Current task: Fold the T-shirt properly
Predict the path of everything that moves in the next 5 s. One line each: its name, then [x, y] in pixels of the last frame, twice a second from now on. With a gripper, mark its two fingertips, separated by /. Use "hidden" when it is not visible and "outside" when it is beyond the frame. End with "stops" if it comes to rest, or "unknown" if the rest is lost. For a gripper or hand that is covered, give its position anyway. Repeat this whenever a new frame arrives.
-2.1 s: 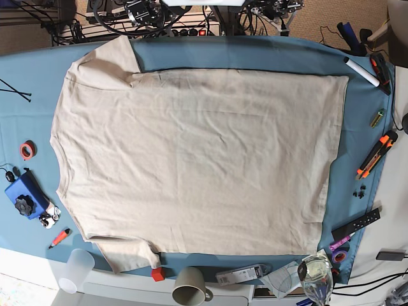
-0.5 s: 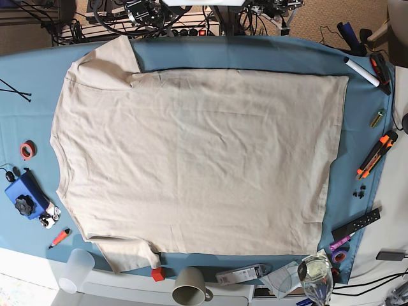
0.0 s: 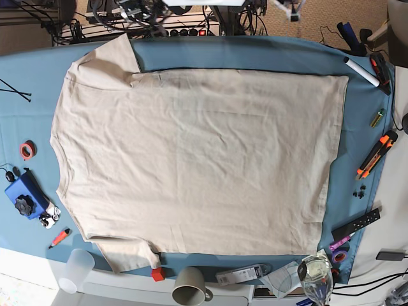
robot's left gripper: [277, 6]/[277, 6] outside outside outside outside outside outside outside [320, 5]/[316, 4] [332, 46]/[316, 44] [350, 88]/[335, 89]
robot's right gripper: [162, 5]/[162, 5] outside outside [70, 29]/[70, 30] [74, 32]/[58, 35] [114, 37]/[99, 43] [87, 47]/[77, 47] [93, 55]/[84, 54] [111, 54]/[101, 54] stops

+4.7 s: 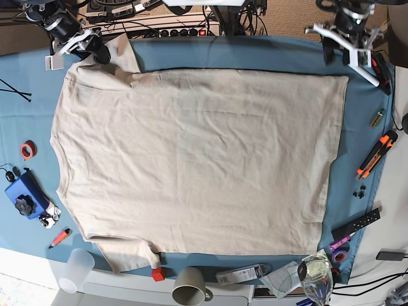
beige T-shirt: [193, 160] [193, 160] [193, 160] [192, 160] [191, 160] [191, 154] [192, 145] [194, 136] [194, 134] [195, 136] [195, 137]
robot's left gripper: [344, 66]/[328, 66] [360, 94]/[345, 98] [353, 89]/[341, 93] [331, 89]/[326, 91] [329, 89]/[328, 90] [337, 85]/[335, 86] [352, 65]/[351, 66] [358, 52]/[357, 53] [360, 64]/[359, 64] [361, 68]/[360, 69] [359, 65]/[358, 66]
robot's right gripper: [111, 54]/[101, 54] [111, 53]/[101, 53] [112, 52]/[102, 52] [112, 52]/[102, 52] [107, 50]/[106, 50] [87, 50]/[86, 50] [73, 30]/[73, 30] [70, 26]/[70, 26] [65, 46]/[65, 46] [82, 60]/[81, 61] [73, 42]/[72, 42]

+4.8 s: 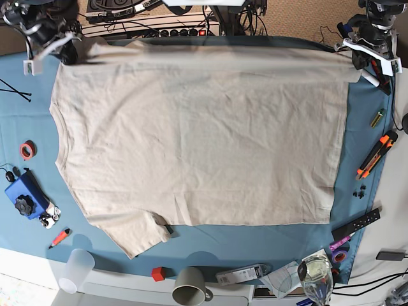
beige T-shirt: [195, 138] [195, 136] [195, 134] [194, 135] [194, 137] [194, 140] [193, 147] [192, 153] [192, 157] [192, 160] [193, 161]
robot's left gripper: [361, 69]/[360, 69] [360, 60]/[358, 61] [359, 60]/[358, 60] [359, 66]/[358, 66] [360, 63]/[359, 63] [364, 70]/[363, 70] [358, 77]/[357, 77] [355, 97]/[353, 97] [360, 110]/[358, 110] [357, 118]/[356, 119] [350, 126]/[349, 126]
robot's right gripper: [77, 56]/[77, 56] [68, 34]/[67, 34] [67, 41]/[66, 41] [67, 43]/[67, 43] [63, 53]/[63, 53] [77, 63]/[76, 63] [74, 77]/[74, 78] [72, 89]/[71, 89] [60, 102]/[60, 102] [61, 112]/[61, 112] [69, 134]/[68, 134]

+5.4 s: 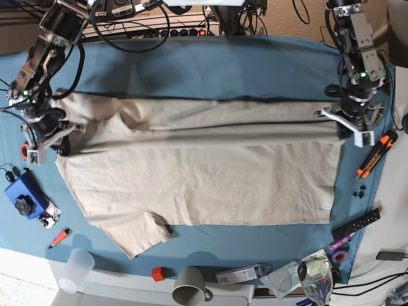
robot's left gripper: [345, 140]/[343, 140] [344, 155]/[343, 155] [342, 164]/[341, 164] [338, 169]/[337, 169] [340, 174]/[336, 174] [343, 182]/[332, 182] [346, 160]/[328, 162] [351, 133]/[335, 138] [343, 122]/[328, 127] [336, 119]/[320, 123] [335, 122]/[319, 126]
robot's right gripper: [69, 146]/[69, 146] [73, 154]/[72, 154] [71, 158]/[70, 158] [68, 157]/[67, 157] [67, 162]/[66, 162] [68, 162]/[62, 161] [62, 164]/[52, 162] [30, 153]/[21, 150] [32, 127]/[24, 124] [40, 122]/[32, 118] [67, 108]/[60, 105]

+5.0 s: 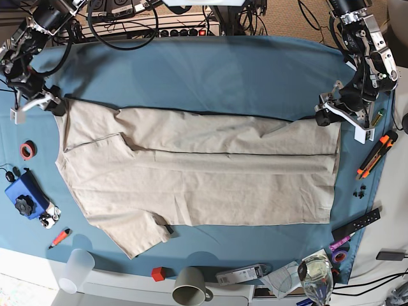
beige T-shirt: [189, 170] [189, 170] [189, 170] [186, 168] [184, 156] [187, 140] [187, 123] [184, 119] stops
robot's left gripper: [335, 122]/[319, 126] [334, 123]/[318, 127] [331, 136]/[317, 141] [319, 134]/[319, 134] [319, 120]/[318, 120] [323, 90]/[322, 90] [328, 80]/[327, 80] [329, 77]/[326, 78] [341, 77]/[330, 77] [342, 80]/[331, 80] [344, 84]/[331, 83]
robot's right gripper: [67, 108]/[60, 105] [79, 116]/[72, 114] [79, 115]/[72, 113] [66, 112]/[65, 112] [53, 106]/[52, 106] [57, 90]/[56, 90] [51, 74]/[50, 74] [48, 70]/[46, 70] [46, 70]/[40, 69] [9, 84]/[4, 82] [4, 133]/outside

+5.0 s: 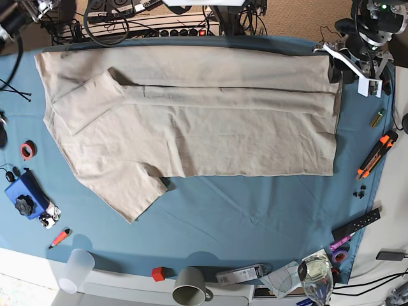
robot's left gripper: [344, 84]/[331, 83] [344, 84]/[331, 83] [345, 86]/[332, 85] [345, 87]/[332, 86] [346, 89]/[333, 88] [351, 101]/[338, 100] [353, 126]/[339, 125] [334, 152]/[321, 150] [345, 151]/[327, 149] [345, 153]/[326, 151] [343, 177]/[326, 175]
robot's right gripper: [7, 138]/[1, 136] [38, 195]/[29, 196] [85, 191]/[77, 191] [89, 175]/[83, 175] [79, 156]/[79, 156] [73, 138]/[72, 138] [75, 141]/[65, 142] [43, 177]/[33, 174] [52, 176]/[43, 174] [86, 172]/[77, 170] [94, 173]/[85, 171]

